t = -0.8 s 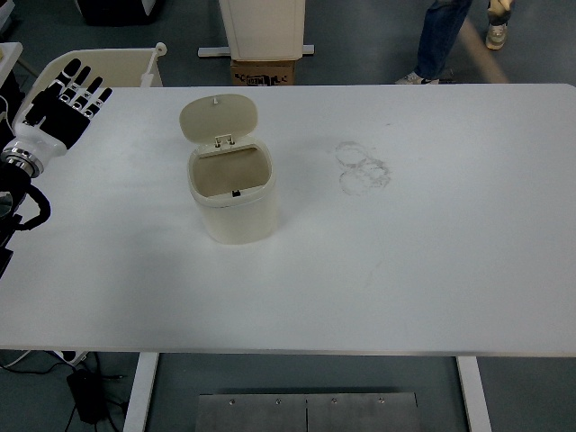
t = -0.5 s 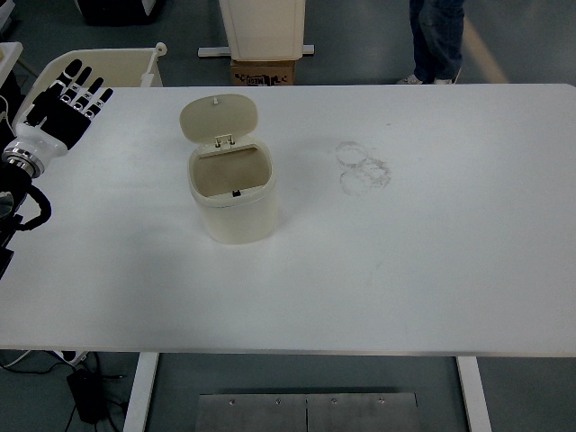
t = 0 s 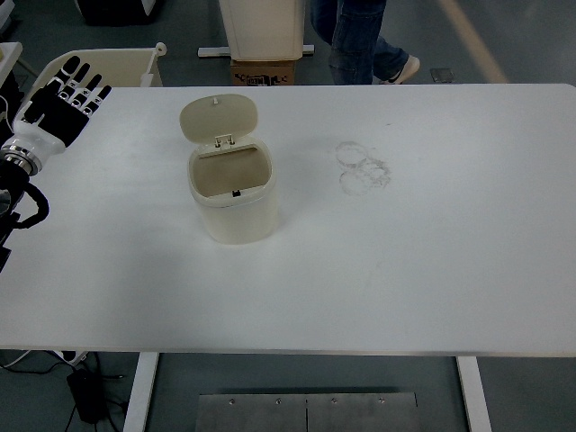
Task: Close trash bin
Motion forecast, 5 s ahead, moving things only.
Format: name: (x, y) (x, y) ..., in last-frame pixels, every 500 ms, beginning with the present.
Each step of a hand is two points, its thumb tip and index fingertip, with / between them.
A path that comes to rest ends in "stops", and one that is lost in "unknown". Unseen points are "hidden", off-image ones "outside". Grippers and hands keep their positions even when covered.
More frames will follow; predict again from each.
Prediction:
cream trash bin lid: (219, 119) (219, 119) (219, 119) (219, 119) (219, 119) (219, 119) (219, 121) (224, 136) (229, 159) (231, 167) (231, 169)
black and white robot hand: (54, 85)/(76, 58) (37, 48)/(61, 17) outside outside outside (201, 84)/(214, 19) (200, 145)/(233, 69) (207, 181)/(249, 110) (214, 218)/(261, 151) (218, 235)/(265, 169) (220, 219)/(267, 152)

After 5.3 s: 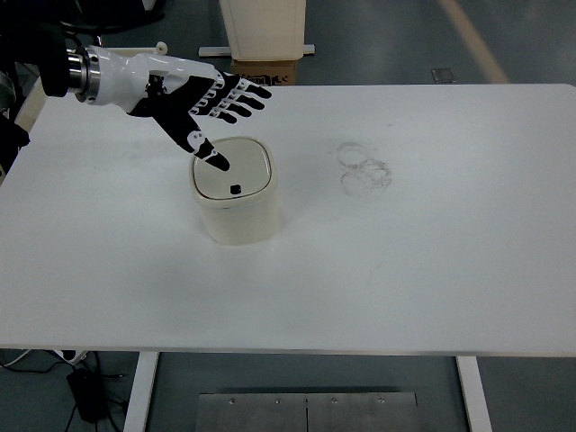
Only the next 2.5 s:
black and white robot hand: (229, 168)/(271, 95) (195, 31)/(204, 2) outside (41, 35)/(56, 17) (58, 83)/(71, 50) (70, 100)/(78, 70)

